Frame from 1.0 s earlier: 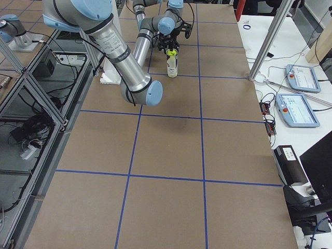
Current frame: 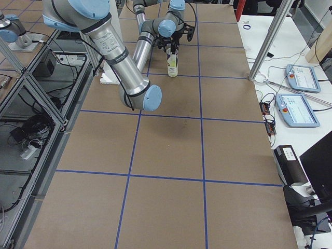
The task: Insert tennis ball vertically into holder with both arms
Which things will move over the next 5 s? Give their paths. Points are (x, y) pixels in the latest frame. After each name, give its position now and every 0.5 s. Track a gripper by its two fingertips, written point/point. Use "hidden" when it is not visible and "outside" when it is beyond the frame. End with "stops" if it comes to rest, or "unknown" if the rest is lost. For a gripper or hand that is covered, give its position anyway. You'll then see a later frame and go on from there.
robot's left gripper: (178, 50)/(167, 52) (181, 42)/(169, 44) (190, 37)/(179, 39) (202, 34)/(196, 38) (210, 27)/(207, 32) (208, 13)/(209, 18) outside/(200, 5) outside/(190, 0) outside/(184, 0) outside/(182, 1) outside/(182, 2)
robot's right gripper: (177, 44)/(174, 54) (188, 55)/(184, 65) (199, 72)/(197, 83) (208, 88)/(209, 99) (218, 107)/(220, 120) (217, 120)/(220, 135) (215, 128)/(218, 143) (209, 137)/(212, 152) (207, 142)/(210, 158) (204, 143)/(207, 160) (198, 142)/(201, 159)

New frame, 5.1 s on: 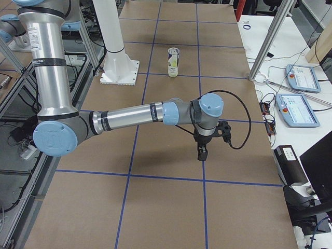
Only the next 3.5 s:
robot's right gripper: (197, 142)/(200, 159) (195, 142)/(197, 159) (193, 143)/(195, 160) (193, 144)/(194, 160) (193, 143)/(195, 160) (193, 143)/(195, 160) (193, 144)/(195, 161) (191, 147)/(192, 164)

